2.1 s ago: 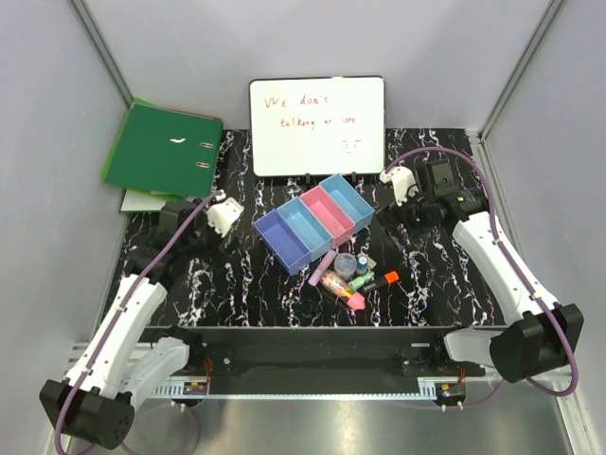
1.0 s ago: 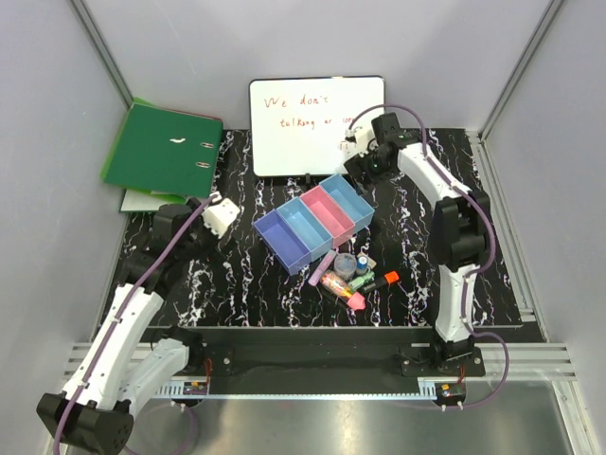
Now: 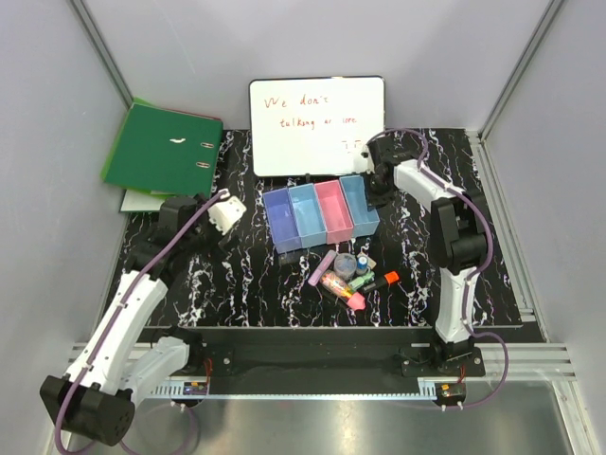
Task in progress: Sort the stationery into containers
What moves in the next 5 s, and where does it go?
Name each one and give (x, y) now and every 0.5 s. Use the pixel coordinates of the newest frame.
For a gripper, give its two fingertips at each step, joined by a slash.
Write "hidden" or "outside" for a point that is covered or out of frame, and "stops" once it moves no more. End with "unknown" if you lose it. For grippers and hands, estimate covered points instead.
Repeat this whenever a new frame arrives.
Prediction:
four-compartment blue and pink organizer: (321, 213) (325, 205) stops
small blue glue stick: (362, 264) (362, 264) (362, 264) (362, 264) (362, 264) (362, 264) (362, 264) (361, 254) (361, 213) (364, 182) (361, 193)
robot's left gripper: (204, 219)/(228, 244) (207, 219)/(230, 245) (207, 217)/(231, 243) (206, 221)/(230, 248) (205, 220)/(229, 248) (205, 222)/(228, 249) (206, 225)/(229, 252) (205, 227)/(229, 254) (205, 227)/(229, 254) (208, 230)/(231, 257) (211, 229)/(232, 256)
robot's right gripper: (370, 210)/(370, 210) (376, 208)/(376, 208) (368, 206)/(385, 205) (370, 228)/(384, 218) (366, 267)/(372, 247) (365, 272)/(369, 253) (363, 268)/(364, 260) (365, 261)/(367, 252) (362, 213)/(366, 205) (363, 182)/(368, 176) (359, 195)/(364, 189)

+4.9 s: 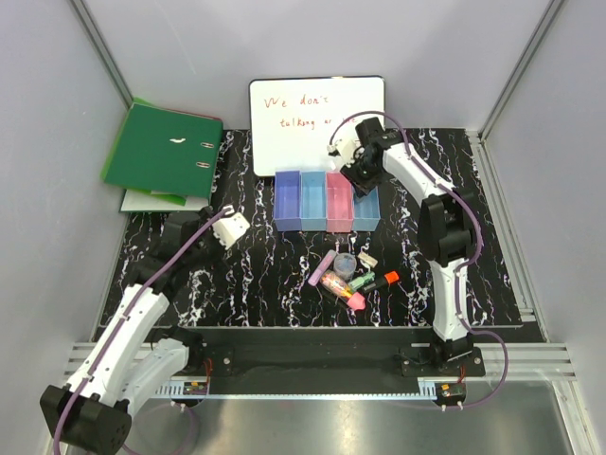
clear round jar of clips: (345, 265) (345, 265) (345, 265) (345, 265) (345, 265) (345, 265) (345, 265) (345, 261) (346, 251) (349, 227) (359, 202)
robot's right gripper: (359, 196)/(364, 190) (359, 196)/(364, 190) (360, 195)/(366, 189) (360, 194)/(367, 185) (365, 199)/(372, 187) (357, 267)/(358, 235) (350, 277)/(350, 249) (346, 275)/(346, 252) (347, 265)/(348, 246) (347, 231)/(351, 211) (360, 206)/(366, 187)

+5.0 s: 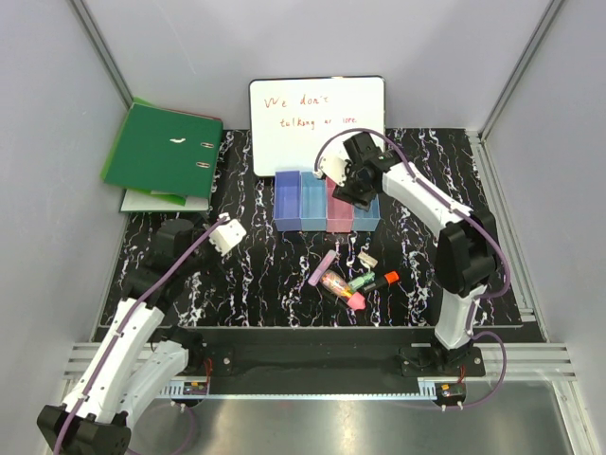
robot's left gripper: (206, 231)/(228, 259) (207, 231)/(229, 258) (207, 231)/(229, 258) (209, 233)/(230, 260) (211, 233)/(231, 261) (211, 233)/(231, 260) (211, 232)/(231, 259) (211, 232)/(231, 259) (209, 227)/(230, 255) (206, 208)/(227, 238) (214, 193)/(231, 226)
robot's right gripper: (360, 206)/(366, 188) (365, 205)/(372, 187) (365, 210)/(372, 193) (361, 216)/(368, 199) (361, 215)/(368, 198) (361, 214)/(368, 197) (361, 215)/(368, 196) (360, 213)/(368, 193) (362, 222)/(369, 200) (368, 286)/(374, 268) (356, 303)/(362, 286)

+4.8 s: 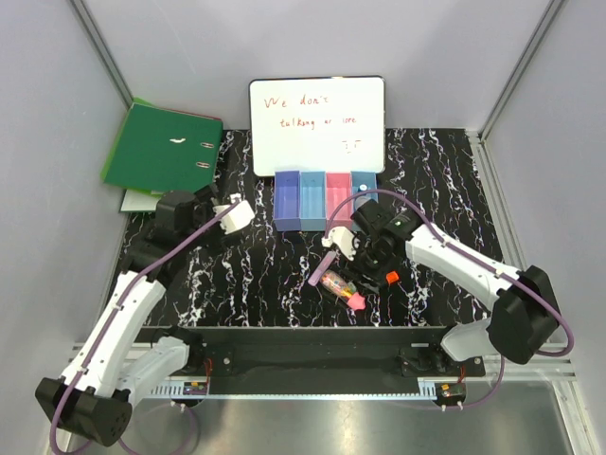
pink-capped tube of colored pens: (342, 289) (342, 289) (343, 288) (346, 285) (347, 284) (347, 284) (347, 284) (347, 285) (348, 285) (346, 280) (333, 248)
robot's left gripper: (211, 199)/(229, 231) (219, 186)/(234, 220) (223, 181)/(238, 214) (255, 205)/(260, 241) (308, 254)/(288, 281) (343, 249)/(319, 272) (345, 271)/(318, 290) (349, 268)/(325, 288) (340, 278)/(327, 289) (337, 274)/(327, 287) (324, 255)/(319, 272)
robot's right gripper: (361, 296)/(367, 278) (356, 306)/(362, 291) (349, 301)/(356, 289) (359, 281)/(371, 258) (387, 248)/(404, 225) (398, 238)/(417, 215) (402, 236)/(419, 212) (403, 232)/(421, 207) (402, 228)/(421, 204) (405, 232)/(423, 210) (405, 233)/(426, 214)

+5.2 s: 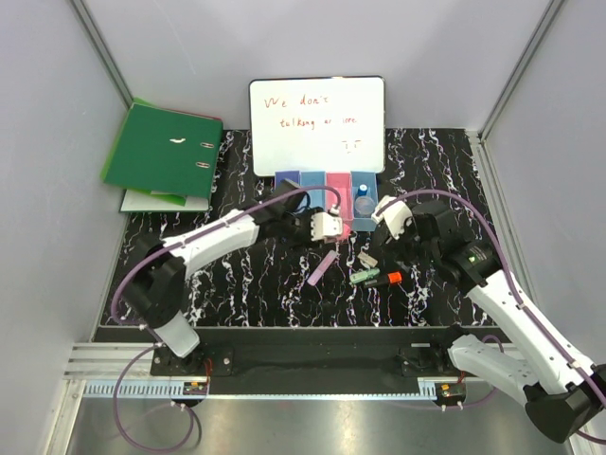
robot's left gripper: (313, 233)/(313, 250) (307, 225)/(310, 244) (315, 237)/(316, 257) (321, 233)/(323, 253) (320, 230)/(321, 251) (319, 230)/(321, 250) (328, 236)/(328, 256) (327, 233)/(328, 253) (326, 230)/(326, 250) (325, 228)/(326, 249) (331, 225)/(331, 245)
robot's right gripper: (394, 252)/(413, 230) (360, 259)/(371, 233) (341, 244)/(346, 217) (338, 247)/(342, 219) (338, 241)/(345, 213) (338, 240)/(342, 222) (334, 233)/(340, 209) (336, 238)/(342, 211) (338, 243)/(343, 216) (339, 239)/(342, 223) (340, 237)/(344, 220)

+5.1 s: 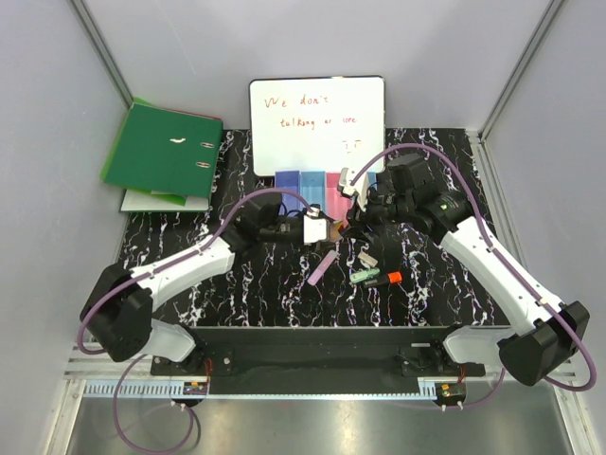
pink-capped tube of colored pens: (334, 231) (333, 230) (336, 218) (339, 191) (339, 184) stops
robot's left gripper: (334, 223)/(335, 243) (330, 207)/(333, 243) (302, 209)/(309, 246) (283, 213)/(293, 250) (271, 221)/(283, 256) (270, 220)/(282, 255) (268, 222)/(280, 257) (269, 222)/(281, 257) (270, 224)/(283, 255) (277, 201)/(277, 201) (274, 199)/(274, 199)
robot's right gripper: (342, 235)/(346, 218) (340, 235)/(344, 219) (343, 230)/(349, 215) (338, 194)/(343, 180) (344, 180)/(349, 166) (343, 193)/(346, 179) (336, 190)/(339, 177) (333, 187)/(339, 165) (331, 166)/(342, 142) (377, 181)/(392, 163) (384, 187)/(399, 169)

